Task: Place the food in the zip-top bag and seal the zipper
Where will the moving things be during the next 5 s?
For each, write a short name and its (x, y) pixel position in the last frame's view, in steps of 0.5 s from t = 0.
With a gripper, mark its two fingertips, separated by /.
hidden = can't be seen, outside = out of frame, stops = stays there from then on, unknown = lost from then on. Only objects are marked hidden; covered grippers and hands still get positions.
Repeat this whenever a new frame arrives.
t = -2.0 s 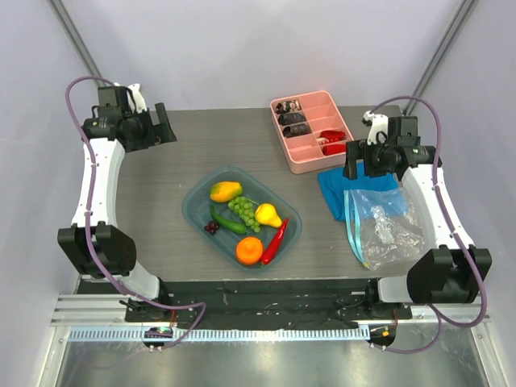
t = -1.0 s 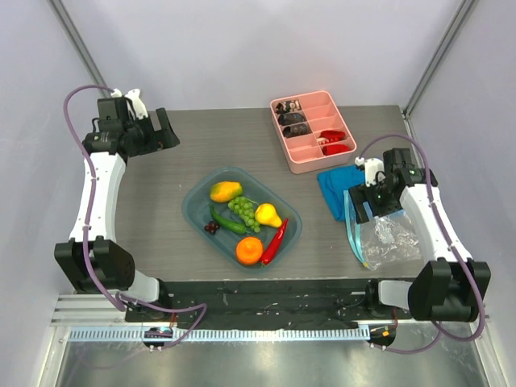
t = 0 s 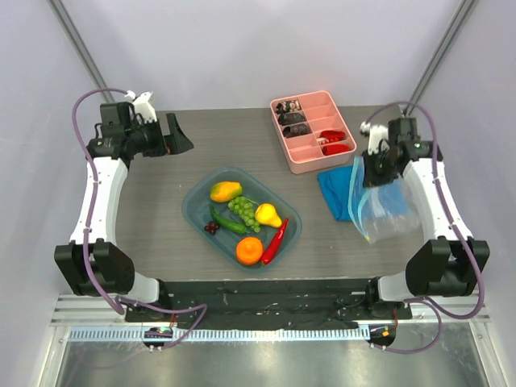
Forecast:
clear zip-top bag: (385, 201) (326, 144) (289, 146) (264, 146) (252, 140) stops
robot's left gripper: (170, 147)/(193, 145) (219, 133)/(236, 138) (245, 141)/(262, 145) (236, 137)/(239, 137) (236, 135)/(236, 135) (244, 132)/(244, 132) (242, 130)/(242, 130) (241, 128)/(241, 128) (240, 128)/(240, 128) stops
robot's right gripper: (365, 186)/(365, 186) (322, 136)/(322, 136) (270, 133)/(270, 133) (254, 132)/(254, 132) (240, 130)/(258, 126) (248, 132)/(263, 129) (254, 140)/(262, 137) (248, 132)/(261, 129) (243, 137)/(255, 134) (252, 147)/(264, 144) (253, 139)/(269, 139)

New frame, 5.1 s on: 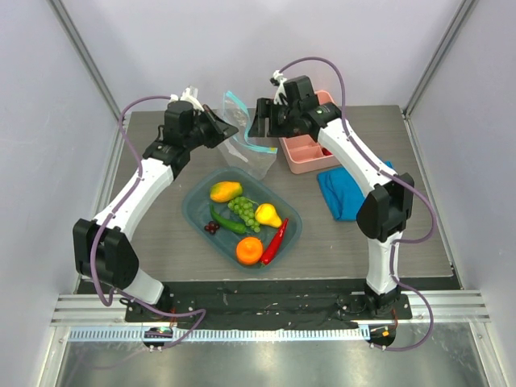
clear zip-top bag: (248, 139) (251, 139) (251, 140) (262, 144) (270, 149) (272, 156) stops
orange: (249, 251) (249, 251) (249, 251) (249, 251) (249, 251) (249, 251) (249, 251) (249, 252) (251, 249) (264, 204) (269, 153)
robot's left gripper: (237, 129)/(237, 129) (242, 131)/(242, 131) (238, 130)/(238, 130) (233, 132)/(233, 132) (230, 149)/(246, 143) (234, 194)/(243, 215) (251, 213)/(245, 237) (257, 241)/(241, 264) (259, 241)/(246, 262) (269, 174)/(271, 205) (256, 140)/(274, 158)
robot's right gripper: (249, 135)/(267, 135) (245, 121)/(260, 120) (266, 142)/(270, 142) (291, 142)/(291, 142) (290, 151)/(290, 151) (287, 156)/(287, 156) (285, 154)/(285, 154) (285, 154)/(285, 154) (285, 155)/(285, 155) (276, 153)/(276, 153) (273, 148)/(273, 148)

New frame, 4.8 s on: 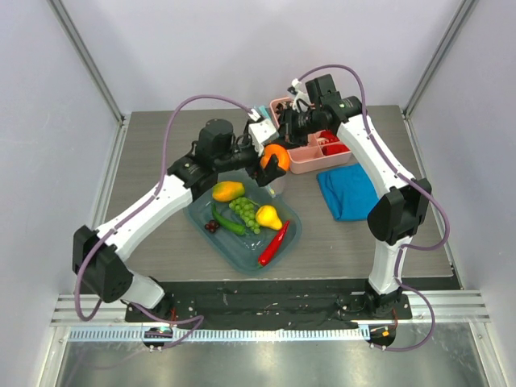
orange: (275, 159) (257, 143) (280, 171) (277, 172) stops
yellow-green mango: (228, 190) (228, 190) (228, 190) (228, 190) (230, 191) (237, 185) (263, 131) (283, 126) (276, 153) stops
robot's left gripper: (271, 147)/(284, 170) (250, 137)/(270, 150) (250, 132)/(270, 148) (215, 162)/(227, 182) (224, 183)/(228, 207) (230, 188)/(230, 203) (239, 138)/(246, 156) (277, 126)/(289, 138) (254, 125)/(274, 140) (241, 191)/(243, 219) (254, 205)/(248, 230)
robot's right gripper: (270, 149)/(270, 149) (272, 150)/(272, 150) (271, 144)/(271, 144) (278, 142)/(278, 142) (287, 146)/(287, 146) (292, 146)/(292, 146) (292, 145)/(292, 145) (291, 142)/(291, 142) (292, 142)/(292, 142) stops

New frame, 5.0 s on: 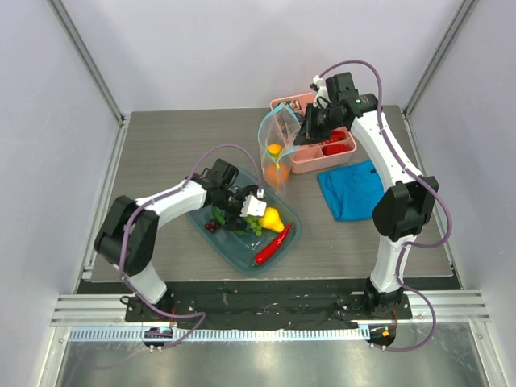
green grape bunch: (248, 216) (245, 219) (254, 196) (280, 132) (283, 134) (275, 150) (266, 167) (265, 168) (265, 168) (266, 169) (268, 173)
yellow pear: (271, 219) (271, 218) (272, 217) (272, 217) (272, 217) (272, 217) (272, 217) (274, 217) (273, 197) (279, 133) (281, 151)
red chili pepper: (273, 244) (276, 241) (277, 239) (277, 239) (277, 239) (277, 239) (277, 239) (276, 242) (275, 241) (262, 238) (265, 240)
robot's left gripper: (255, 206)/(248, 231) (253, 214)/(251, 219) (253, 196)/(252, 196) (284, 114)/(284, 114) (277, 122)/(286, 129) (249, 134)/(263, 155) (261, 205)/(265, 231) (278, 211)/(272, 237) (270, 203)/(265, 226) (273, 115)/(281, 142) (265, 121)/(279, 149)

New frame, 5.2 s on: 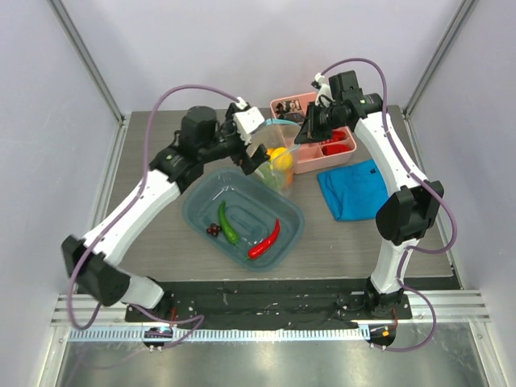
green grape bunch: (268, 175) (267, 173) (267, 173) (267, 173) (267, 173) (268, 173) (267, 173) (272, 179) (274, 183) stops
red chili pepper: (266, 241) (266, 241) (269, 230) (278, 163) (285, 112) (282, 148) (278, 157) (277, 166) (277, 173) stops
green chili pepper: (227, 224) (227, 224) (227, 224) (227, 224) (227, 224) (227, 224) (227, 224) (227, 224) (223, 219) (224, 202) (254, 136)
robot's left gripper: (254, 129)/(271, 157) (256, 220)/(266, 245) (265, 235)/(268, 243) (270, 169)/(272, 173) (282, 127)/(286, 129) (271, 132)/(294, 151) (211, 169)/(233, 186) (215, 209)/(233, 218) (218, 216)/(230, 219) (221, 191)/(221, 191) (256, 125)/(256, 125)
robot's right gripper: (296, 143)/(296, 143) (296, 142)/(296, 142) (297, 144)/(297, 144) (297, 144)/(297, 144) (297, 143)/(297, 143) (297, 143)/(297, 143) (295, 140)/(295, 140) (287, 137)/(287, 137) (288, 137)/(288, 137) stops

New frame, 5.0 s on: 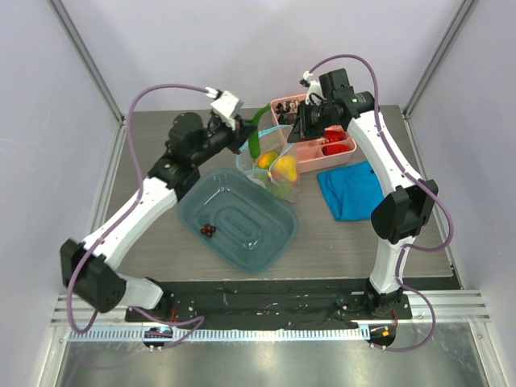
green grape bunch: (275, 186) (276, 188) (276, 188) (277, 189) (277, 189) (277, 189) (277, 189) (277, 189) (278, 189) (284, 192) (289, 194)
red chili pepper: (277, 176) (277, 177) (277, 178) (277, 178) (277, 178) (277, 178) (277, 178) (277, 179) (279, 179) (283, 181) (288, 182)
green chili pepper: (255, 133) (272, 157) (272, 158) (272, 158) (272, 158) (272, 159) (272, 160) (272, 160) (271, 161) hidden hidden
small dark red berry cluster: (208, 231) (208, 231) (208, 231) (208, 231) (210, 223) (228, 180) (255, 124) hidden hidden hidden hidden
robot's left gripper: (256, 125)/(256, 125) (266, 136)/(279, 155) (213, 157)/(228, 185) (208, 214)/(218, 233) (208, 223)/(214, 233) (228, 177)/(229, 178) (275, 130)/(275, 130) (256, 145)/(266, 171) (264, 165)/(263, 192) (273, 187)/(273, 187) (293, 167)/(293, 167)
robot's right gripper: (290, 141)/(290, 141) (291, 141)/(291, 141) (291, 141)/(291, 141) (291, 142)/(291, 142) (291, 142)/(291, 142) (290, 142)/(290, 142) (289, 144)/(289, 144) (289, 144)/(289, 144) (286, 145)/(286, 145) (279, 144)/(279, 144) (305, 159)/(320, 149)

